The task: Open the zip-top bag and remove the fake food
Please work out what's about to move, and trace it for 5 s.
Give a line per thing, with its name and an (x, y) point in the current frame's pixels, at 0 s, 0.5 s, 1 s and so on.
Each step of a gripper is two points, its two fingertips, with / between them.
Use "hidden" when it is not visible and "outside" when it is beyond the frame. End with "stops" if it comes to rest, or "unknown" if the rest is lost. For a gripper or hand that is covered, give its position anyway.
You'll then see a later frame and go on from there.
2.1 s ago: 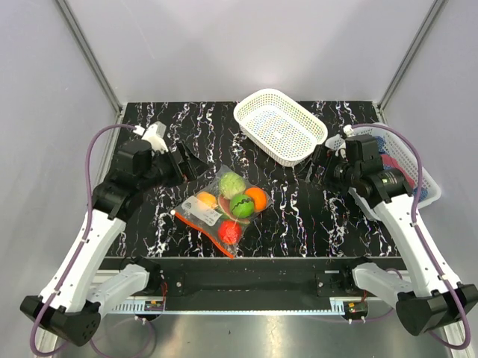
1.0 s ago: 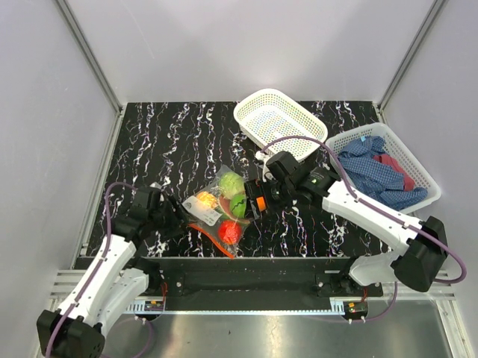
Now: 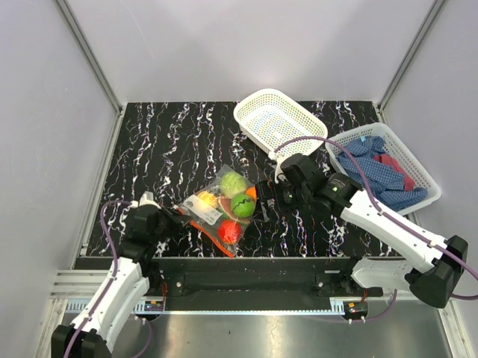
clear zip-top bag with orange zipper: (226, 208) (228, 193) (227, 200) (242, 210) (239, 217) (242, 217) (246, 211) (249, 210) stops
red toy apple: (230, 232) (239, 202) (218, 222) (227, 230) (224, 239) (222, 236) (219, 222) (221, 216) stops
yellow-orange toy peach: (206, 201) (208, 187) (232, 185) (255, 193) (253, 200) (257, 201) (263, 199) (267, 200) (269, 205) stops
toy watermelon slice: (232, 210) (224, 196) (222, 201) (238, 211) (236, 217) (238, 216) (240, 207) stops
small green striped toy melon: (243, 206) (233, 200) (233, 216) (246, 228) (242, 236) (243, 235) (243, 226) stops
pale green toy cabbage: (232, 184) (231, 186) (238, 197) (260, 205) (256, 213) (260, 215) (268, 211) (274, 211) (276, 213) stops
toy orange: (255, 198) (247, 206) hidden hidden hidden hidden hidden hidden hidden hidden hidden
robot's left gripper: (189, 217)/(189, 217) (201, 179)/(201, 179) (232, 169)/(232, 169) (244, 185)/(244, 185) (244, 193)/(244, 193) (245, 194)/(245, 194) (239, 175)/(247, 183) (252, 170)/(260, 177) (255, 171)/(261, 177) (263, 182)/(265, 183) (263, 184)/(263, 185)
robot's right gripper: (254, 216)/(275, 209) (241, 198)/(261, 187) (246, 171)/(264, 161) (255, 179)/(261, 161) (255, 186)/(253, 169) (252, 182)/(252, 182) (258, 179)/(258, 179) (259, 183)/(259, 183) (261, 189)/(261, 189) stops

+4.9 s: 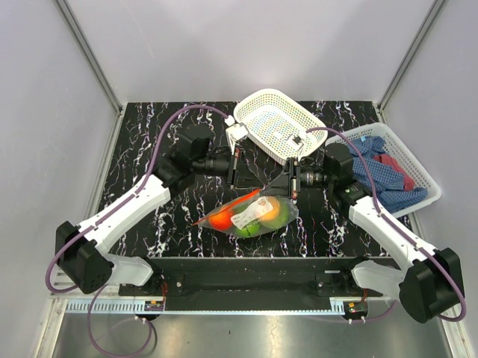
clear zip-top bag with orange zipper: (249, 214) (249, 212) (249, 202) (244, 200) (246, 197) (247, 197) (247, 198) (246, 197) (233, 201) (226, 201) (229, 202)
red toy apple: (220, 218) (220, 216) (228, 216) (226, 213) (227, 213) (226, 213) (226, 213) (226, 212) (226, 216) (227, 214) (233, 212)
yellow-orange toy peach: (268, 208) (267, 204) (269, 190) (262, 186) (264, 184) (265, 186) (266, 186) (265, 186) (242, 188) (232, 188) (235, 186)
toy watermelon slice: (244, 209) (243, 206) (246, 199) (243, 196) (244, 195) (244, 195) (244, 196) (243, 195) (225, 202) (215, 203) (217, 205)
small green striped toy melon: (247, 227) (244, 225) (247, 220) (245, 218) (247, 215) (248, 215) (249, 215) (249, 214) (227, 221) (221, 222) (225, 223)
pale green toy cabbage: (276, 215) (273, 213) (268, 203) (260, 202) (264, 198) (266, 197) (267, 198) (267, 197) (239, 201) (229, 200) (230, 200)
toy orange: hidden hidden hidden (237, 225) (238, 220) hidden hidden hidden (212, 232) (212, 234) (216, 233)
robot's left gripper: (263, 184)/(264, 185) (257, 183)/(257, 184) (230, 200)/(230, 200) (209, 218)/(210, 218) (205, 194)/(221, 198) (221, 182)/(231, 186) (227, 186)/(234, 189) (235, 191)/(235, 191) (223, 184)/(223, 184) (227, 181)/(227, 181) (230, 178)/(230, 178)
robot's right gripper: (260, 192)/(260, 192) (260, 185)/(260, 185) (268, 165)/(268, 165) (263, 157)/(263, 157) (261, 158)/(261, 158) (262, 161)/(262, 161) (262, 162)/(262, 162) (261, 162)/(261, 162) (244, 147)/(249, 148) (248, 168)/(255, 168) (236, 189)/(241, 188)

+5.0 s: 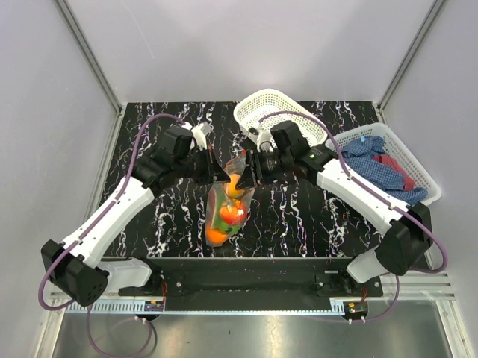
red toy apple: (233, 212) (238, 211) (242, 208) (246, 198) (259, 160) (281, 151) (293, 150) hidden (294, 149) stops
small green striped toy melon: (226, 223) (220, 221) (219, 220) (220, 219) (219, 218) (218, 218) (217, 218) (217, 218) (218, 218) (221, 217) (227, 216)
toy orange: (217, 233) (206, 224) (204, 221) (205, 221) (205, 222) (205, 222) (205, 222) (205, 222) (205, 222) (206, 222) (210, 223)
robot's left gripper: (229, 178)/(229, 178) (234, 175)/(234, 175) (242, 178)/(242, 178) (237, 183)/(237, 183) (229, 181)/(229, 181) (228, 181)/(228, 181) (229, 179)/(229, 179) stops
robot's right gripper: (237, 187)/(241, 187) (237, 210)/(247, 209) (233, 209)/(246, 207) (240, 204)/(252, 201) (258, 153)/(271, 151) (283, 133)/(298, 133) (282, 148)/(303, 146) (261, 160)/(283, 152) (240, 182)/(249, 176) (237, 194)/(251, 186) (232, 195)/(251, 185)

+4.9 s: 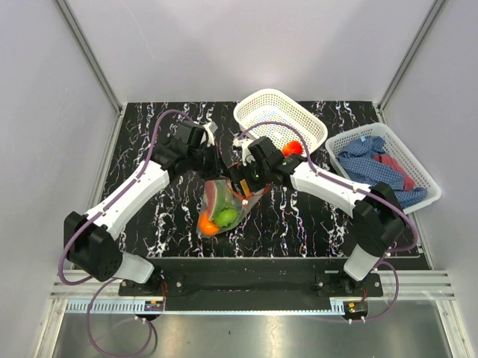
clear zip-top bag with orange zipper: (230, 201) (229, 201) (228, 201) (229, 198) (229, 198) (227, 198) (226, 197) (228, 198) (234, 197) (240, 196) (242, 195)
red toy apple: (292, 150) (291, 150) (293, 149) hidden (290, 151) (279, 142) (278, 140) hidden (279, 140) stops
yellow-orange toy peach: (242, 186) (241, 184) (242, 184) (268, 158) (297, 139) (305, 138) (304, 140) hidden (304, 140) stops
toy watermelon slice: (214, 199) (214, 201) (214, 202) (213, 203) (212, 204) (211, 204) (210, 202) (212, 201) (219, 198) (227, 195) (232, 196)
small green striped toy melon: (226, 216) (231, 214) (229, 216) (227, 217) (226, 217) (224, 216) (225, 216) (227, 216) (234, 213) (241, 210) (245, 209)
pale green toy cabbage: (227, 199) (228, 198) (227, 198) (225, 200) (224, 200) (222, 199) (221, 198) (223, 197) (227, 194) (233, 190) (233, 188)
toy orange: (209, 223) (214, 224) (210, 224) (208, 224) (208, 224) (208, 224) (208, 224) (209, 224) (217, 222) (223, 217) (227, 217)
robot's left gripper: (232, 176)/(232, 176) (230, 176)/(230, 176) (234, 179)/(234, 179) (230, 180)/(230, 180) (228, 185)/(228, 185) (226, 183)/(226, 183) (229, 179)/(229, 179) (234, 175)/(234, 175) (239, 171)/(239, 171) (248, 166)/(248, 166) (252, 169)/(252, 169)
robot's right gripper: (233, 195)/(251, 185) (234, 192)/(251, 184) (240, 193)/(251, 188) (259, 173)/(273, 169) (294, 134)/(308, 133) (299, 138)/(313, 136) (288, 140)/(309, 139) (256, 152)/(271, 152) (242, 175)/(247, 177) (233, 186)/(243, 191) (231, 188)/(242, 195)

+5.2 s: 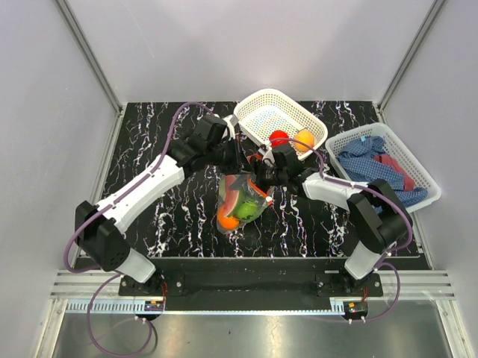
toy watermelon slice: (233, 196) (236, 198) (245, 181) (257, 162) (273, 115) (274, 112) (262, 119) stops
robot's left gripper: (253, 171)/(253, 171) (241, 174)/(241, 174) (232, 176)/(232, 176) (222, 176)/(222, 176) (218, 180)/(218, 180) (218, 181)/(218, 181) (219, 179)/(219, 179) (220, 179)/(220, 179) (226, 174)/(226, 174) (229, 173)/(229, 173) (233, 173)/(233, 173)
robot's right gripper: (231, 188)/(241, 194) (239, 191)/(246, 194) (245, 179)/(253, 181) (256, 162)/(264, 164) (276, 104)/(284, 109) (276, 106)/(282, 113) (269, 105)/(280, 119) (271, 120)/(290, 128) (249, 161)/(258, 159) (238, 182)/(245, 180) (239, 211)/(257, 207)

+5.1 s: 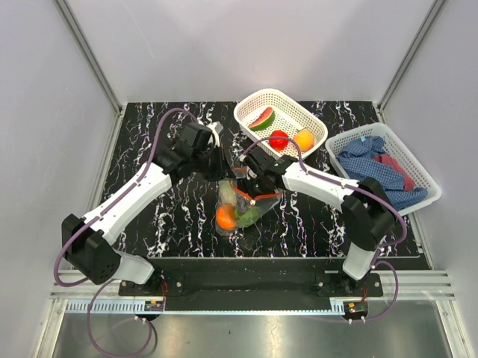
small green striped toy melon: (247, 214) (248, 213) (250, 207) (256, 184) (273, 143) (290, 116) (288, 120) hidden (288, 118) stops
robot's left gripper: (234, 176)/(234, 176) (236, 184)/(236, 184) (234, 188)/(234, 188) (230, 189)/(230, 189) (227, 190)/(227, 190) (226, 192)/(226, 192) (229, 190)/(229, 190) (228, 186)/(228, 186) (227, 184)/(227, 184) (227, 182)/(227, 182) (230, 180)/(230, 180)
robot's right gripper: (240, 214)/(259, 210) (237, 212)/(257, 207) (241, 204)/(258, 200) (244, 185)/(262, 181) (271, 129)/(291, 129) (285, 112)/(302, 115) (281, 114)/(301, 116) (274, 121)/(296, 124) (246, 168)/(269, 164) (235, 188)/(248, 185) (234, 194)/(245, 191)

